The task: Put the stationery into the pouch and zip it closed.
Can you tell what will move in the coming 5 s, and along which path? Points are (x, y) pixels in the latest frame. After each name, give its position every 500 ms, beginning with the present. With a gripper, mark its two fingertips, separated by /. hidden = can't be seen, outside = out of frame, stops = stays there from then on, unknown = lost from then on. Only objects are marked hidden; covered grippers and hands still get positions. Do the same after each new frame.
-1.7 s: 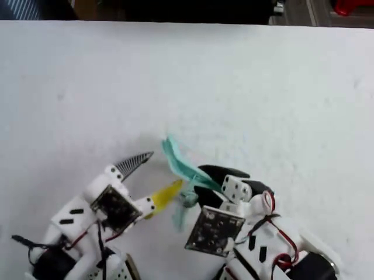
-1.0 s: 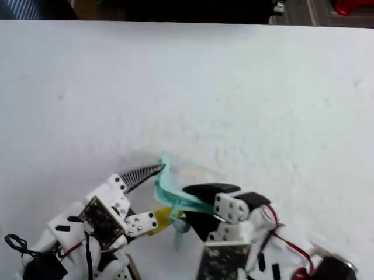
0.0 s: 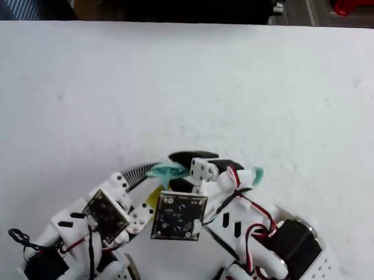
clear zipper pouch with mint trim: (202, 173) (200, 152) (200, 143) (200, 143) (200, 142) (200, 142) (200, 142) (200, 142) (198, 142) (196, 141) (199, 146)
left gripper: (166, 163)/(173, 173) (170, 155)/(178, 163) (173, 152)/(181, 158) (174, 153)/(181, 157) (175, 153)/(182, 157) (175, 153)/(181, 158) (175, 153)/(180, 159) (175, 153)/(181, 159) (174, 154)/(186, 164) (173, 155)/(191, 169) (174, 150)/(187, 163)
right gripper: (167, 181)/(168, 156) (196, 128)/(198, 115) (223, 102)/(226, 94) (227, 112)/(236, 102) (218, 133)/(235, 118) (189, 159)/(205, 140) (188, 153)/(203, 135) (181, 170)/(195, 152) (178, 163)/(192, 149) (175, 157)/(188, 146) (185, 158)/(198, 146)

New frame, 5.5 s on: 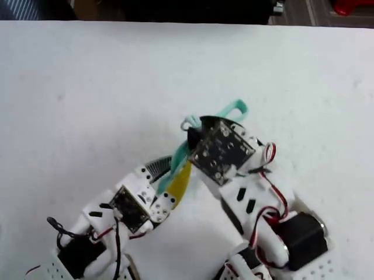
clear zipper pouch with mint trim: (200, 149) (197, 143) (193, 140) (196, 140) (198, 141) (195, 142) (195, 142) (195, 142) (194, 142) (187, 138) (164, 124)
left gripper: (178, 156)/(191, 161) (175, 149)/(186, 154) (169, 149)/(181, 152) (171, 150)/(182, 153) (172, 151)/(183, 155) (171, 152)/(181, 155) (171, 152)/(181, 155) (171, 152)/(181, 155) (171, 152)/(182, 156) (169, 153)/(182, 159) (150, 152)/(175, 165)
right gripper: (189, 127)/(200, 117) (214, 113)/(222, 106) (217, 89)/(225, 84) (240, 72)/(248, 67) (250, 73)/(258, 68) (203, 122)/(231, 102) (206, 96)/(227, 91) (195, 92)/(235, 93) (197, 105)/(218, 102) (189, 100)/(199, 97) (160, 87)/(168, 83)

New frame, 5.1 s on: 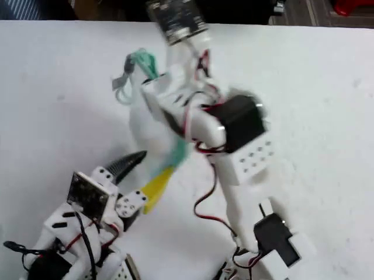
clear zipper pouch with mint trim: (159, 121) (188, 133) (206, 146) (185, 159) (181, 164) (179, 169) stops
left gripper: (147, 152)/(174, 166) (138, 138)/(165, 149) (129, 127)/(156, 134) (120, 121)/(147, 125) (121, 122)/(148, 126) (121, 126)/(138, 129) (117, 130)/(120, 132) (98, 133)/(104, 135) (81, 142)/(86, 143) (69, 154)/(81, 155) (77, 158)/(91, 159)
right gripper: (154, 85)/(162, 80) (212, 98)/(220, 95) (256, 113)/(263, 110) (238, 133)/(245, 130) (233, 138)/(241, 136) (235, 142)/(248, 139) (242, 137)/(261, 134) (254, 119)/(265, 117) (262, 111)/(271, 109) (254, 137)/(260, 136) (250, 155)/(256, 153)

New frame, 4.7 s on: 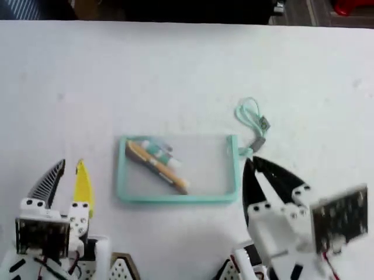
left gripper: (64, 159)/(81, 159) (85, 157)/(97, 158) (105, 156)/(112, 157) (113, 161)/(118, 162) (113, 170)/(118, 172) (114, 178)/(119, 180) stops
right gripper: (248, 157)/(254, 156) (252, 153)/(258, 151) (257, 148)/(262, 147) (247, 157)/(254, 155) (235, 174)/(243, 170) (232, 187)/(241, 182) (232, 191)/(240, 185) (232, 191)/(240, 185) (232, 191)/(240, 185) (238, 191)/(246, 186) (239, 191)/(248, 186)

